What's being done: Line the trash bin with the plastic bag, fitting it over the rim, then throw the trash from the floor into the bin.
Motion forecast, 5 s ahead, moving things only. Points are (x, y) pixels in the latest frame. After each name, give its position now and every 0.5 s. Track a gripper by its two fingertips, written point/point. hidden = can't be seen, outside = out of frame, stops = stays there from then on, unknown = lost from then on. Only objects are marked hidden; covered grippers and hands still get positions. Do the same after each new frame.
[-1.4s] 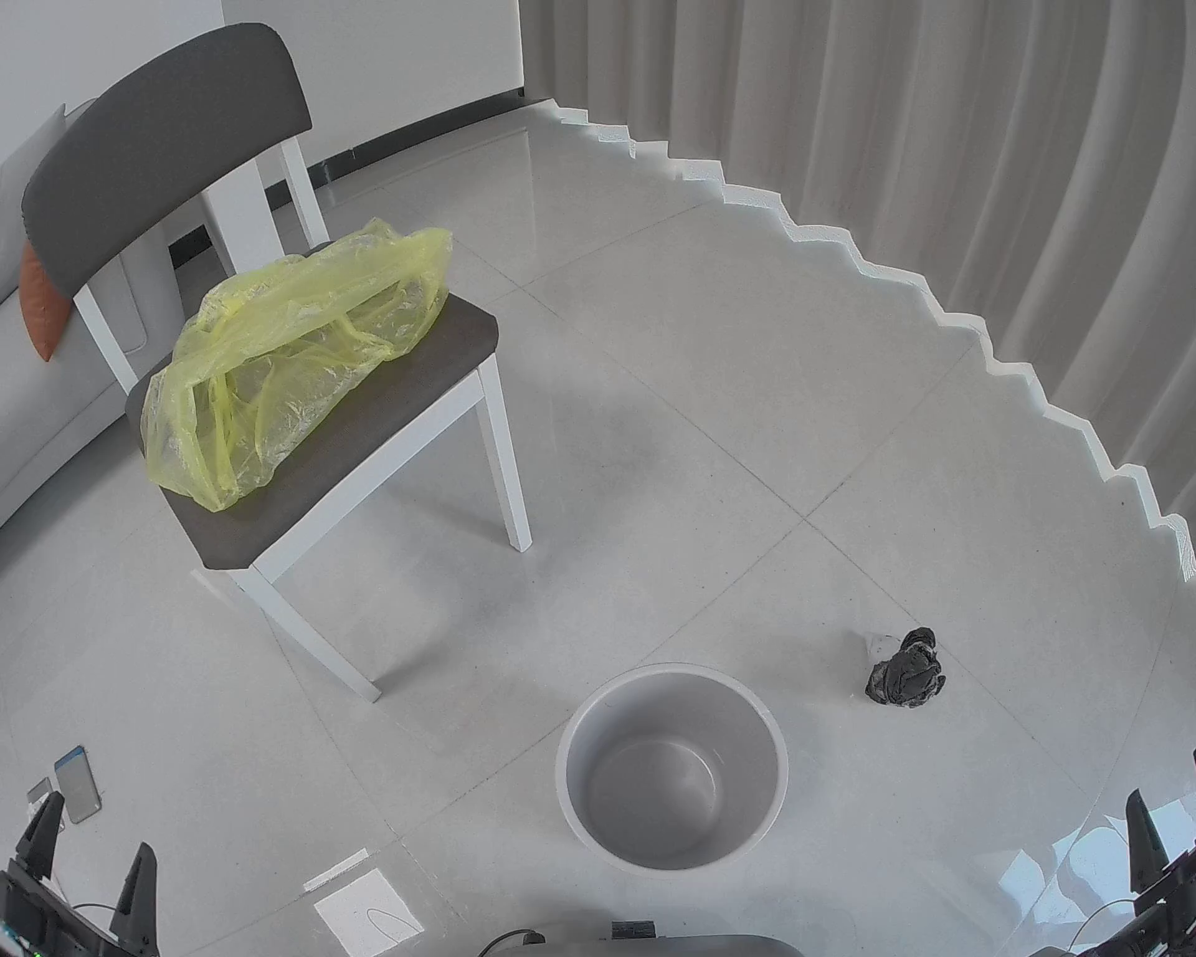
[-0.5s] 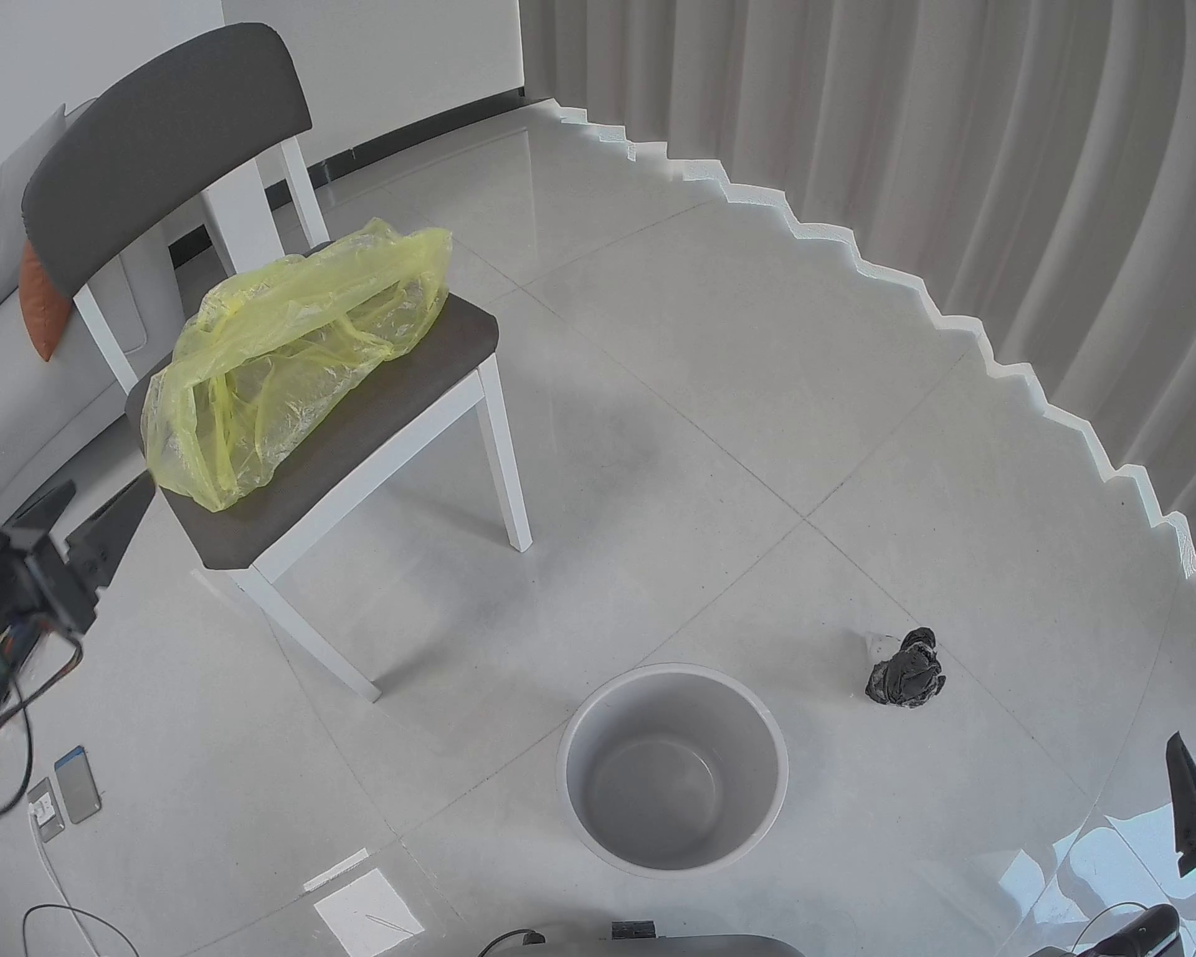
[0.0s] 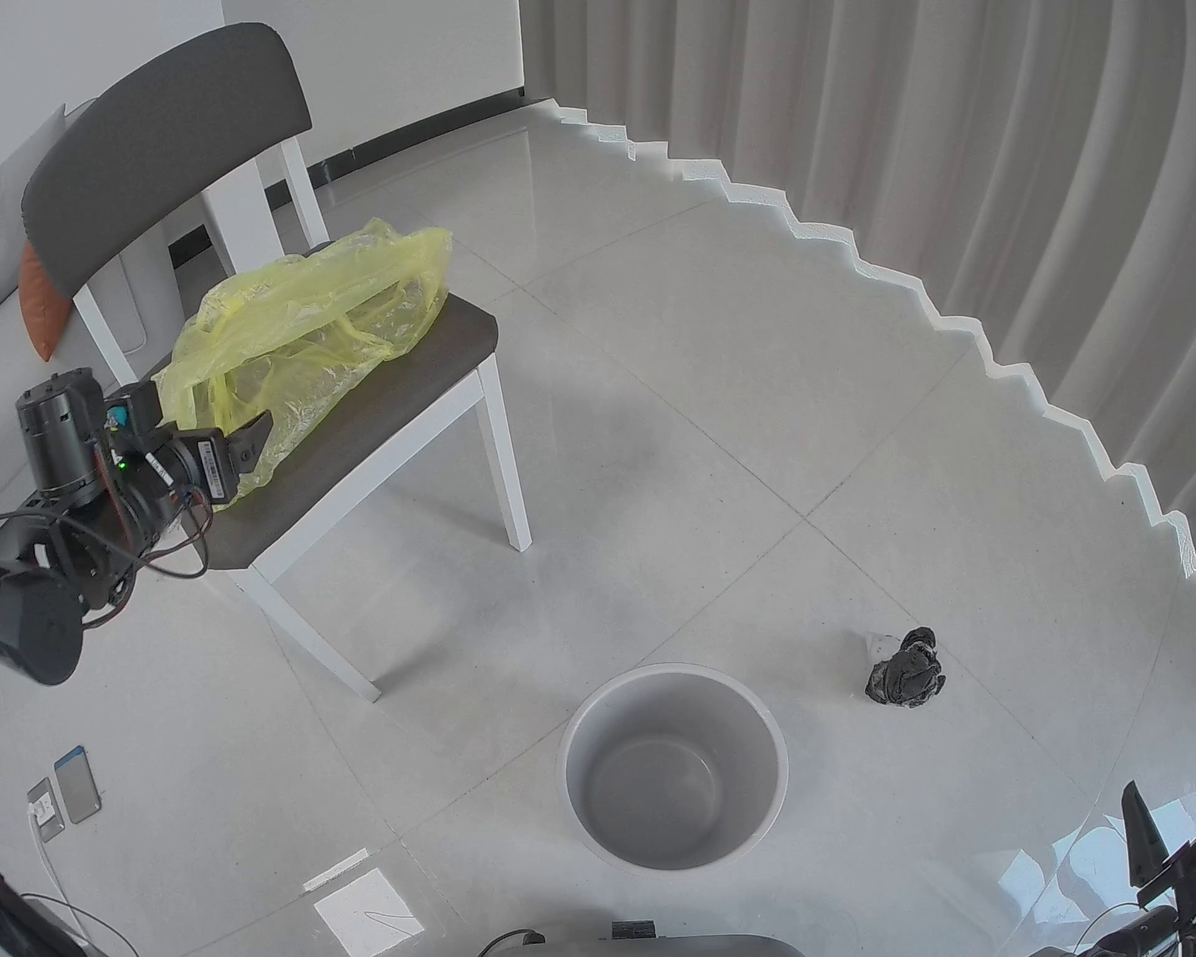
yellow plastic bag: (291, 355) (293, 355) (295, 355) (304, 359) (318, 366) (348, 518) (390, 605) (386, 576) (405, 531) (412, 522) (450, 530)
robot's left gripper: (181, 430)/(268, 424) (165, 421)/(252, 412) (153, 417)/(237, 406) (207, 430)/(211, 430) (218, 393)/(222, 394) (146, 467)/(149, 475) (202, 494)/(206, 505) (212, 426)/(216, 436) (228, 326)/(231, 335) (256, 317)/(260, 326) (286, 304)/(290, 313)
robot's right gripper: (1135, 781)/outside (1130, 804)/(1194, 743) (1147, 780)/outside (1163, 734)/outside (1190, 574)/outside (1100, 451)/(1128, 437) (938, 487)/(979, 460) (808, 564)/(861, 516) (720, 612)/(781, 547) (667, 597)/(736, 548) (697, 601)/(762, 551)

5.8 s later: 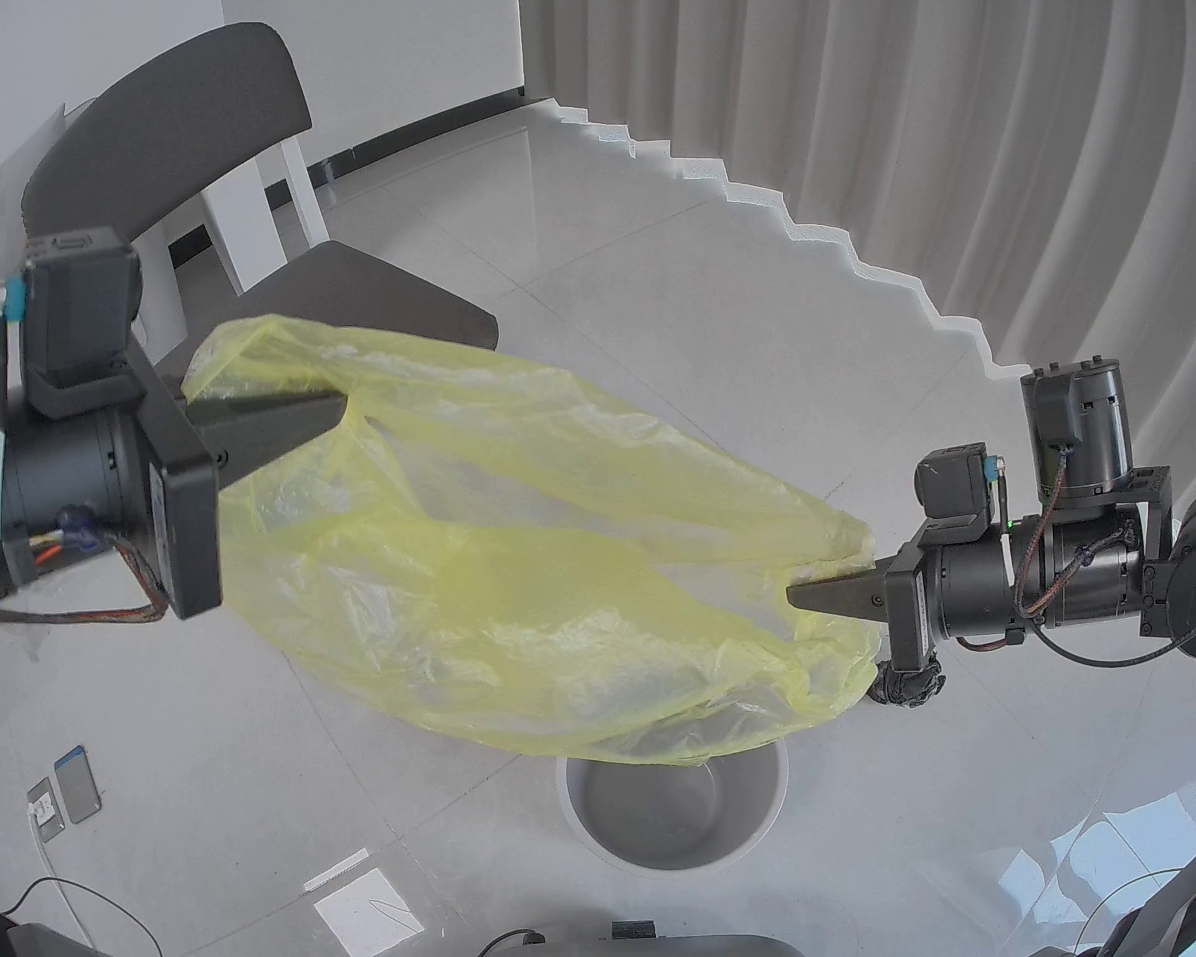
yellow plastic bag: (523, 550) (571, 663) (614, 738) (647, 754) (664, 767) (666, 787) (667, 808) (659, 815) (658, 819) (656, 811) (653, 803)
robot's left gripper: (337, 408)/(343, 414) (361, 566)/(367, 568) (427, 692)/(433, 695) (510, 713)/(516, 715) (547, 725)/(552, 727) (551, 781)/(556, 783) (558, 783)/(563, 784) (537, 801)/(542, 802) (548, 807)/(552, 808) (564, 789)/(568, 791) (557, 772)/(561, 773)
robot's right gripper: (792, 593)/(795, 590) (826, 622)/(829, 619) (821, 662)/(825, 660) (824, 693)/(827, 692) (815, 710)/(818, 709) (800, 757)/(803, 755) (793, 779)/(796, 777) (792, 788)/(794, 786) (778, 785)/(797, 771) (809, 799)/(863, 751) (773, 808)/(828, 739)

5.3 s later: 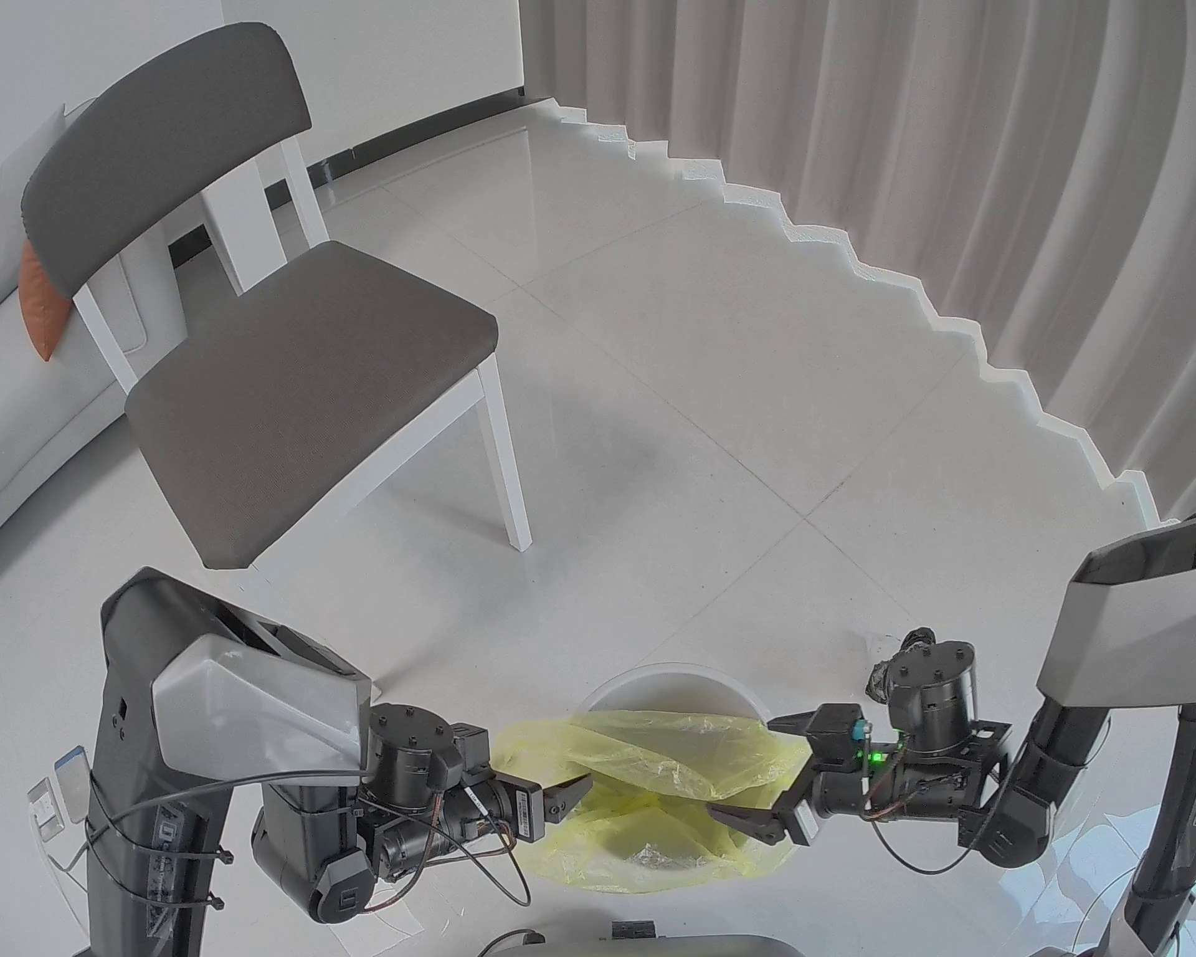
yellow plastic bag: (652, 798) (652, 793) (652, 788) (654, 781) (662, 769) (666, 760) stops
robot's left gripper: (518, 764)/(589, 784) (495, 762)/(576, 786) (491, 752)/(574, 776) (490, 744)/(573, 768) (487, 735)/(569, 757) (481, 725)/(564, 745) (479, 727)/(562, 748) (484, 736)/(565, 756) (488, 740)/(570, 763) (488, 742)/(569, 768) (499, 731)/(579, 755)
robot's right gripper: (713, 805)/(772, 729) (658, 807)/(710, 732) (662, 753)/(665, 750) (663, 705)/(665, 701) (688, 651)/(691, 647) (690, 607)/(692, 603) (673, 633)/(675, 629) (658, 674)/(686, 628) (695, 689)/(748, 613) (765, 724)/(826, 666) (768, 770)/(825, 714)

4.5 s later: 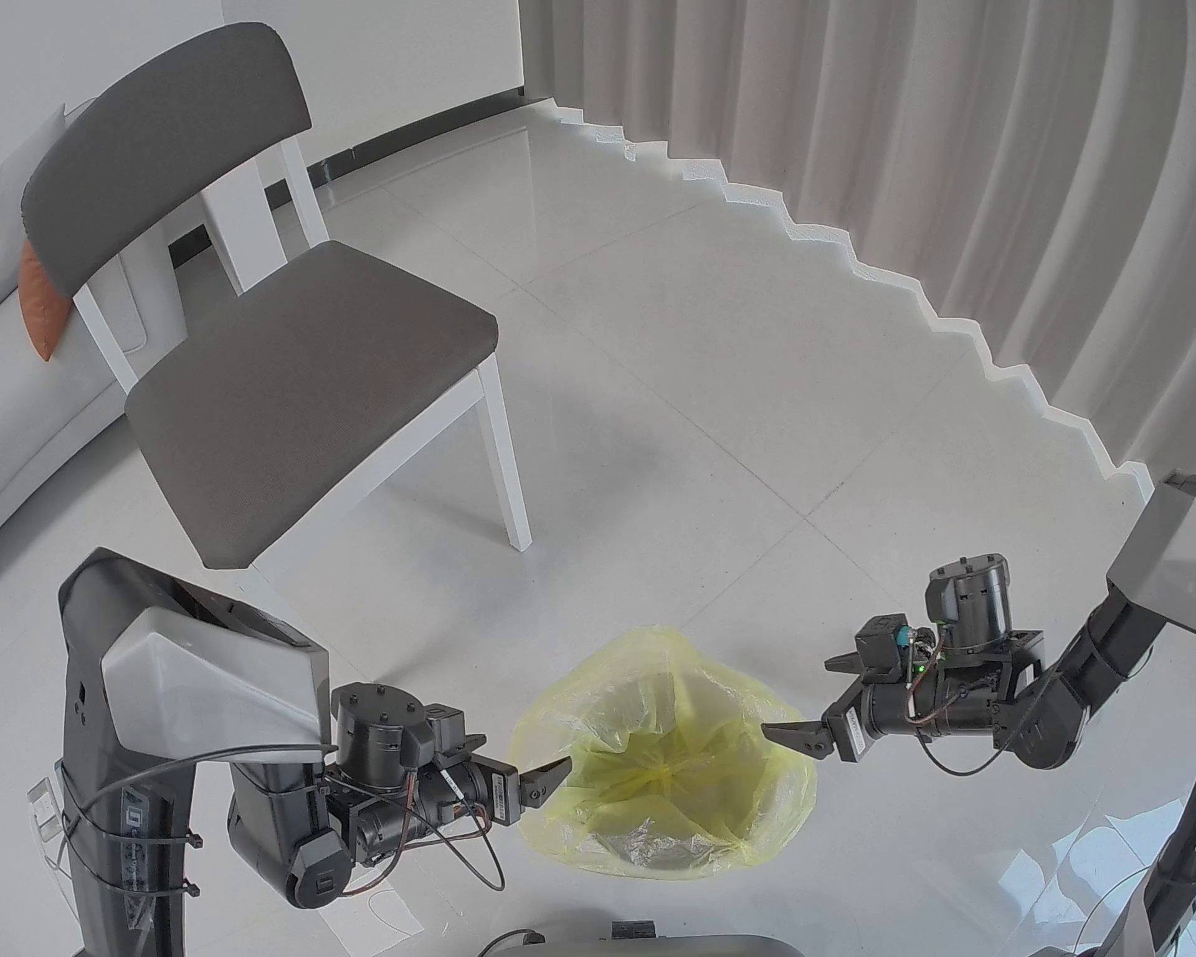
robot's left gripper: (488, 742)/(569, 768) (499, 731)/(579, 755) (499, 726)/(578, 748) (535, 735)/(549, 738) (551, 729)/(555, 730) (553, 732)/(557, 733) (545, 745)/(549, 746) (542, 738)/(546, 739) (533, 741)/(538, 742) (541, 736)/(566, 742) (495, 727)/(571, 744)
robot's right gripper: (765, 724)/(826, 666) (768, 770)/(825, 714) (798, 739)/(801, 736) (803, 737)/(805, 734) (829, 718)/(832, 716) (807, 734)/(810, 731) (812, 754)/(814, 751) (809, 753)/(850, 712) (794, 680)/(844, 632) (739, 689)/(790, 631) (727, 691)/(778, 631)

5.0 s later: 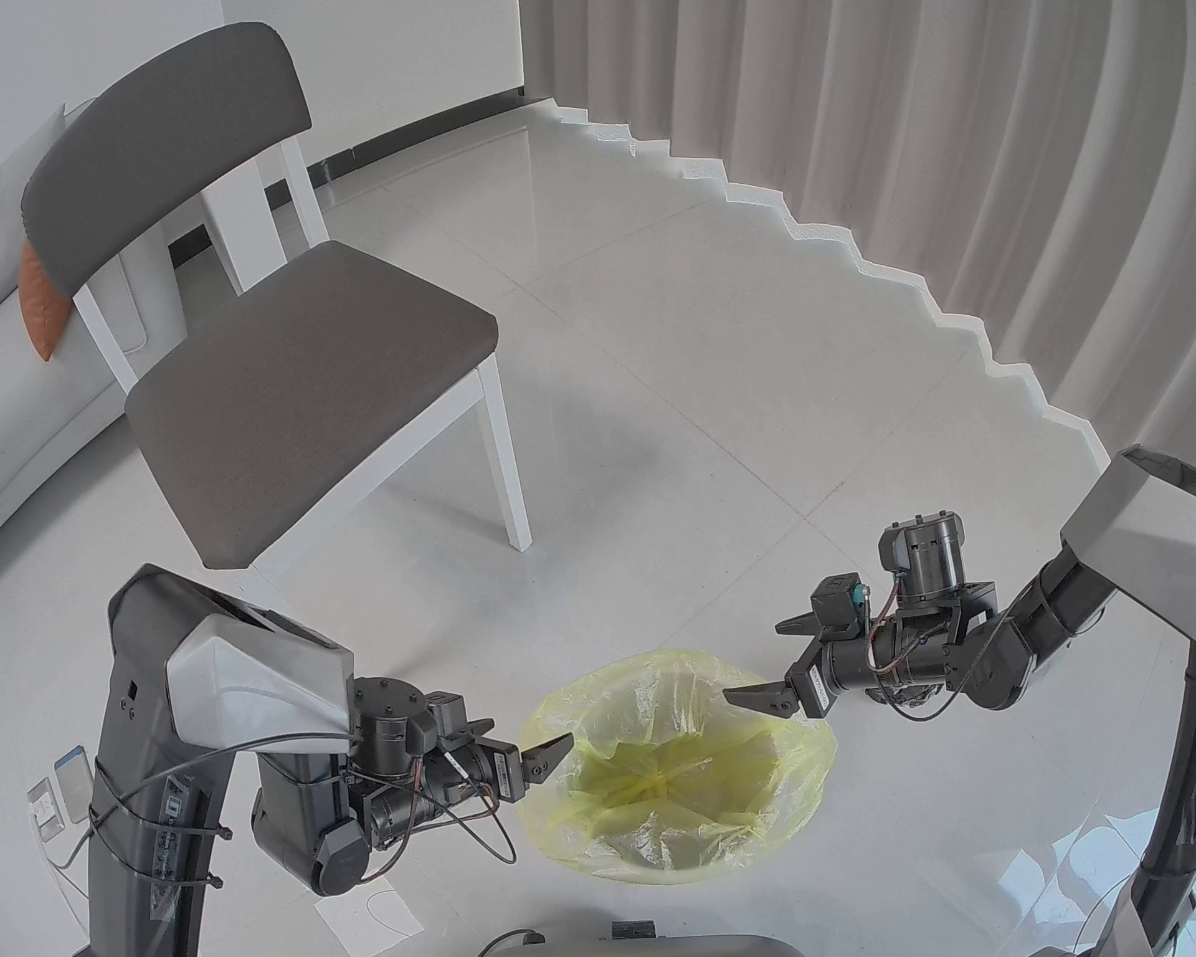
robot's left gripper: (495, 727)/(571, 744) (481, 738)/(556, 750) (500, 697)/(574, 705) (448, 685)/(523, 689) (479, 691)/(552, 696) (523, 676)/(596, 680) (486, 649)/(558, 642) (494, 620)/(571, 618) (487, 621)/(569, 633) (464, 626)/(547, 636) (463, 627)/(547, 638)
robot's right gripper: (727, 691)/(778, 631) (727, 694)/(777, 634) (726, 698)/(775, 638) (756, 684)/(806, 628) (770, 690)/(819, 634) (769, 695)/(818, 638) (777, 691)/(827, 635) (794, 686)/(844, 631) (690, 752)/(743, 676) (654, 823)/(700, 746) (650, 844)/(693, 772)

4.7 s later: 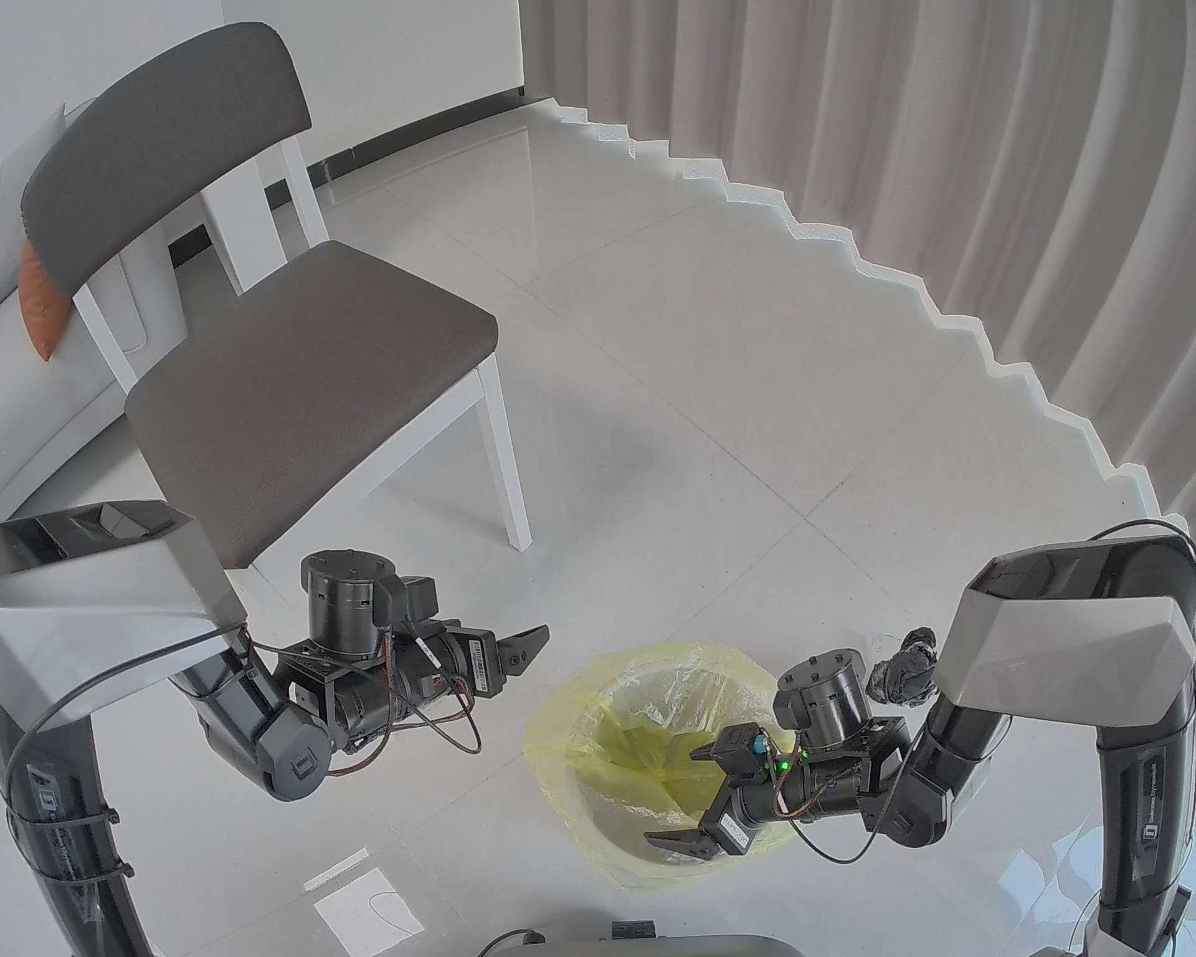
robot's left gripper: (461, 628)/(545, 637) (462, 627)/(547, 637) (461, 629)/(546, 640) (456, 631)/(540, 642) (459, 627)/(544, 638) (452, 619)/(538, 630) (446, 619)/(533, 629) (431, 619)/(517, 629) (428, 627)/(513, 637) (422, 633)/(507, 642) (421, 638)/(504, 647)
robot's right gripper: (648, 833)/(693, 757) (656, 828)/(672, 799) (649, 876)/(650, 872) (647, 906)/(649, 903) (628, 930)/(657, 867) (657, 945)/(691, 861) (694, 846)/(735, 765) (729, 813)/(769, 737) (757, 791)/(799, 719) (745, 787)/(786, 721) (749, 785)/(790, 719)

